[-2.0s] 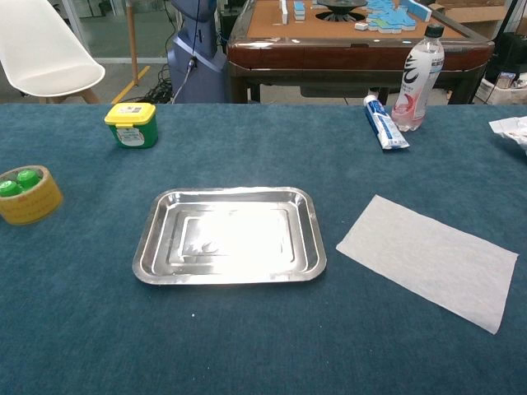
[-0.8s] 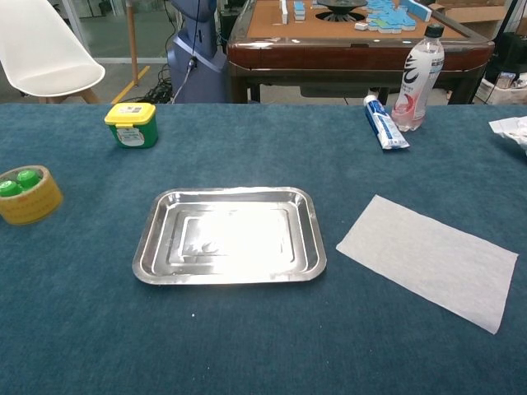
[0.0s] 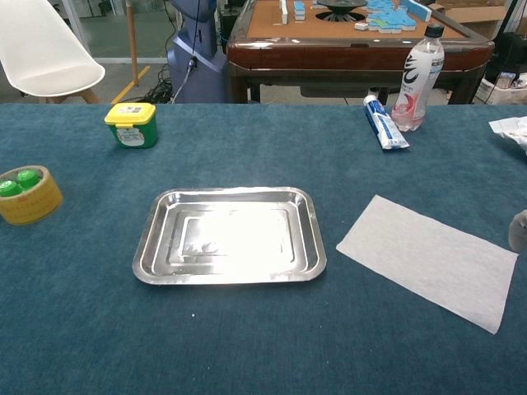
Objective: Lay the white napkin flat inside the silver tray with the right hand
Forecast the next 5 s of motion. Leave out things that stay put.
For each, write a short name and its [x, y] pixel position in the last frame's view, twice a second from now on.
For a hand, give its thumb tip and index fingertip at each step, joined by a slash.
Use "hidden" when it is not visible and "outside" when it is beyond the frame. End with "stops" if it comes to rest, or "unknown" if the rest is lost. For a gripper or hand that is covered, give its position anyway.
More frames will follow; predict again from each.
white napkin: [433, 259] [433, 259] [433, 259] [432, 259] [429, 257] [424, 253] [419, 243] [423, 238] [437, 234] [446, 215] [414, 199]
right robot hand: [525, 309]/[519, 250] [525, 316]/[501, 262] [513, 318]/[480, 269] [502, 318]/[466, 272] [494, 317]/[457, 271] [480, 310]/[451, 267] [472, 285]/[452, 270] [473, 262]/[461, 262] [488, 222]/[479, 224] [480, 182]/[470, 183] [445, 153]/[435, 152]

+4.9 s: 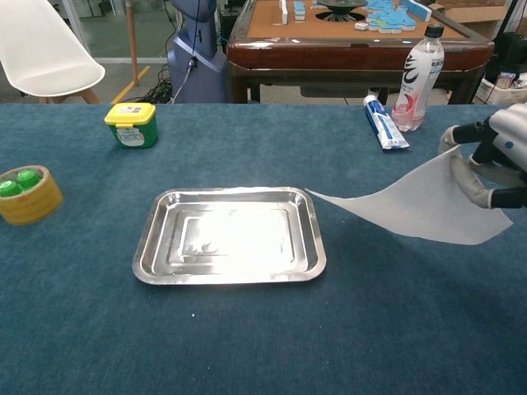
white napkin: [423, 202] [375, 190] [329, 175] [307, 156] [271, 158] [264, 181] [297, 219] [305, 264] [315, 278] [323, 233] [293, 233]
right robot hand: [455, 159]/[445, 159] [406, 129]/[397, 126] [362, 96]/[354, 93] [342, 64]/[334, 60] [304, 68]/[295, 66] [287, 100]/[276, 100] [315, 149]/[304, 154] [352, 191]/[341, 197] [368, 211]/[360, 216] [368, 173]/[358, 176] [332, 179]/[321, 182]

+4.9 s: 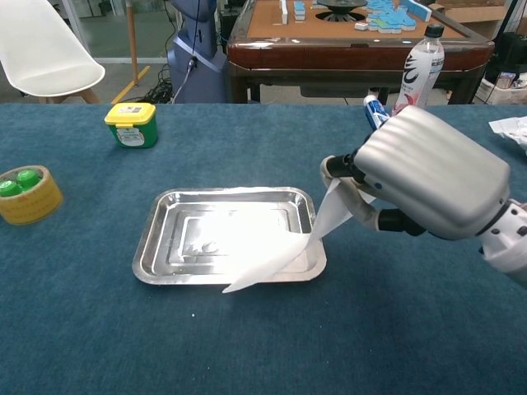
white napkin: [296, 237] [281, 218] [276, 243] [282, 247] [278, 244] [272, 241] [270, 241] [262, 238] [259, 237] [264, 242] [264, 243]
right robot hand: [339, 184]/[329, 188] [301, 158]/[290, 160] [316, 191]/[303, 193] [330, 204]/[320, 207] [331, 208]/[320, 209] [325, 208]/[315, 208] [327, 223]/[300, 197] [324, 243]/[269, 175] [320, 235]/[261, 158] [333, 229]/[270, 147] [348, 227]/[279, 155]

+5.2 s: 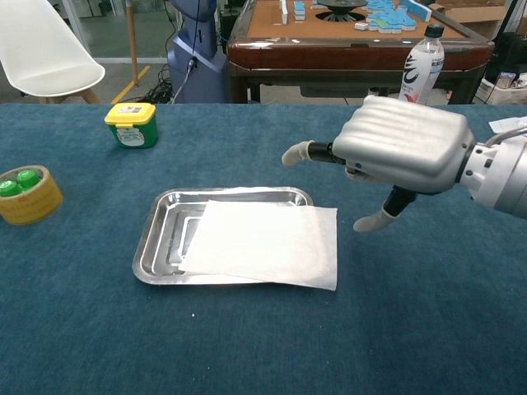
white napkin: [264, 243] [264, 243] [264, 243] [264, 243] [263, 243] [261, 243] [257, 242] [248, 241] [238, 240] stops
right robot hand: [355, 228]/[284, 162] [321, 187]/[274, 183] [318, 197]/[285, 201] [314, 213]/[288, 220] [306, 227]/[281, 234] [296, 232]/[272, 239] [286, 229]/[263, 237] [275, 230]/[253, 238] [261, 227]/[240, 234] [250, 223]/[229, 229] [280, 217]/[255, 223]

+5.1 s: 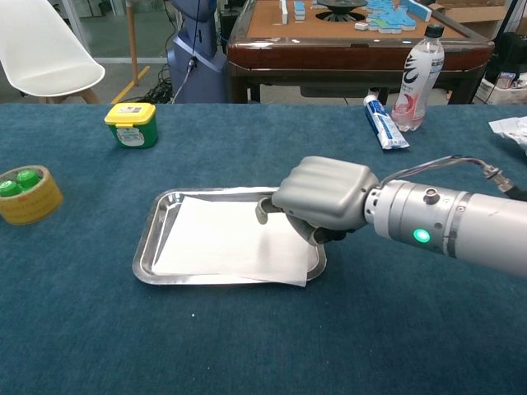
white napkin: [236, 240] [236, 240] [236, 240] [239, 235] [236, 235] [236, 235] [235, 235] [234, 236] [231, 236] [230, 236] [225, 237]
right robot hand: [288, 216]/[263, 222] [306, 226]/[282, 234] [309, 230]/[284, 237] [310, 225]/[287, 232] [307, 217]/[284, 224] [315, 200]/[292, 206] [325, 197]/[303, 204] [321, 202]/[301, 209] [315, 205]/[297, 211] [313, 205]/[295, 211] [307, 203]/[289, 210]

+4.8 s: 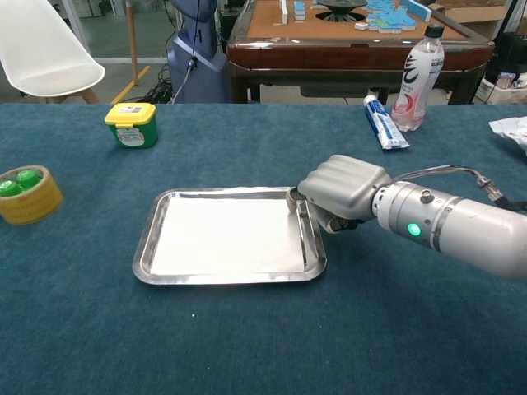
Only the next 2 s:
right robot hand: [310, 204]/[292, 211] [302, 202]/[284, 208] [327, 155]/[301, 160] [417, 163]/[385, 111] [525, 169]/[517, 118]

